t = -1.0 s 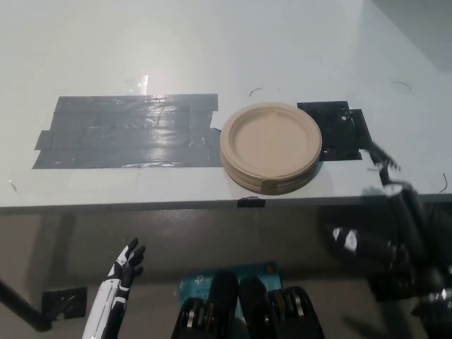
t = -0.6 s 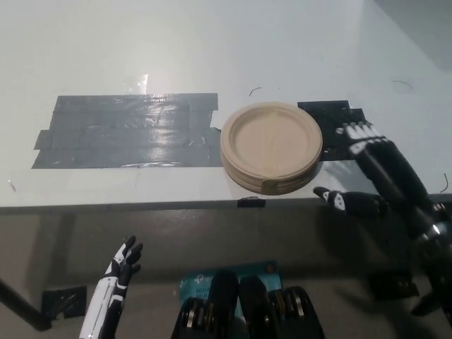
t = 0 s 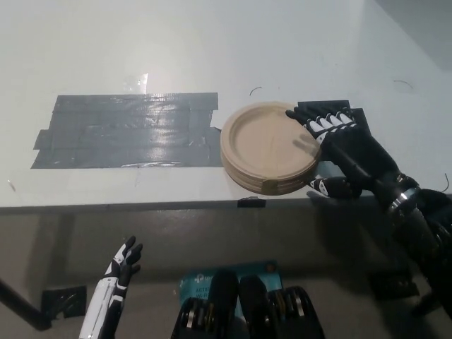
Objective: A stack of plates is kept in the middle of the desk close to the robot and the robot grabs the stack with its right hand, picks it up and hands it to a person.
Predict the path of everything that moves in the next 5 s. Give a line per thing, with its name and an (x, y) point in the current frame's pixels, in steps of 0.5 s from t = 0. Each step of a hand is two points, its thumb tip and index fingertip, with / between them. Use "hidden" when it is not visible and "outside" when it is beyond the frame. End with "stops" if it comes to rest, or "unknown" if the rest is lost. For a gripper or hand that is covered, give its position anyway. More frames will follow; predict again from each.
stack of beige plates: (271, 148) (271, 148) (271, 148) (271, 148) (270, 147) (266, 144) (264, 139) (268, 129) (264, 104) (253, 77) (254, 81)
left robot hand: (141, 245)/(133, 237) (141, 242)/(133, 234) (141, 235)/(134, 227) (141, 233)/(134, 226) (141, 232)/(134, 224) (143, 228)/(135, 220) (144, 226)/(136, 218) (145, 225)/(138, 218) (147, 223)/(139, 215) stops
right robot hand: (308, 182)/(287, 112) (323, 171)/(307, 109) (324, 177)/(298, 117) (318, 186)/(289, 127) (307, 182)/(277, 124) (298, 180)/(268, 132) (289, 177)/(263, 140) (280, 169)/(263, 134) (267, 152)/(257, 112) (254, 131)/(247, 89) (248, 129)/(243, 80)
person's hand: outside outside outside outside outside outside outside outside outside (262, 32)/(230, 27) (255, 47)/(218, 35)

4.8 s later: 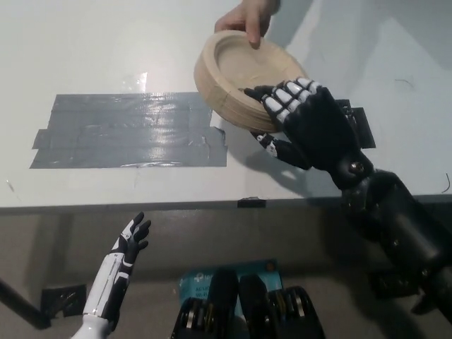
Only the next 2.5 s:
left robot hand: (149, 222)/(142, 214) (150, 222)/(143, 214) (151, 223)/(144, 214) (151, 223)/(144, 216) (150, 229)/(143, 221) (147, 231)/(140, 223)
right robot hand: (252, 131)/(245, 91) (242, 125)/(239, 64) (242, 133)/(244, 53) (283, 212)/(300, 119) (302, 294)/(329, 207) (290, 317)/(318, 239)

